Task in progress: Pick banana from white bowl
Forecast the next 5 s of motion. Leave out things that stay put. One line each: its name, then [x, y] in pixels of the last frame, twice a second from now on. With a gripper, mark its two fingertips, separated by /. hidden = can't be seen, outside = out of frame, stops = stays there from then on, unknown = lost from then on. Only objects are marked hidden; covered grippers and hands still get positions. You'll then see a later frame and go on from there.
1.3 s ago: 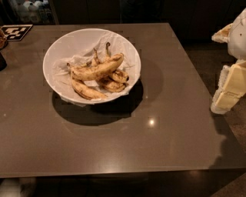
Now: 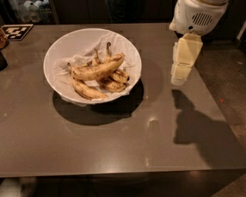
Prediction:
spotted yellow banana: [98, 70] [98, 70] [98, 70] [98, 70] [98, 70] [98, 70] [98, 70] [98, 70] [98, 70] [102, 69] [107, 68]
robot gripper: [177, 82]/[171, 27] [169, 80]/[164, 26] [148, 81]/[143, 32] [139, 80]/[132, 34] [129, 78]/[121, 36] [120, 78]/[111, 39] [110, 78]/[103, 45] [107, 80]/[102, 53] [105, 80]/[103, 63] [109, 79]/[107, 63] [113, 78]/[111, 62]

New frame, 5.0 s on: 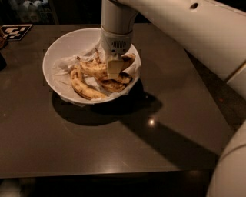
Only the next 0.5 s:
spotted yellow banana: [107, 68] [113, 65]
robot gripper: [113, 78]/[111, 62] [120, 78]/[119, 61]

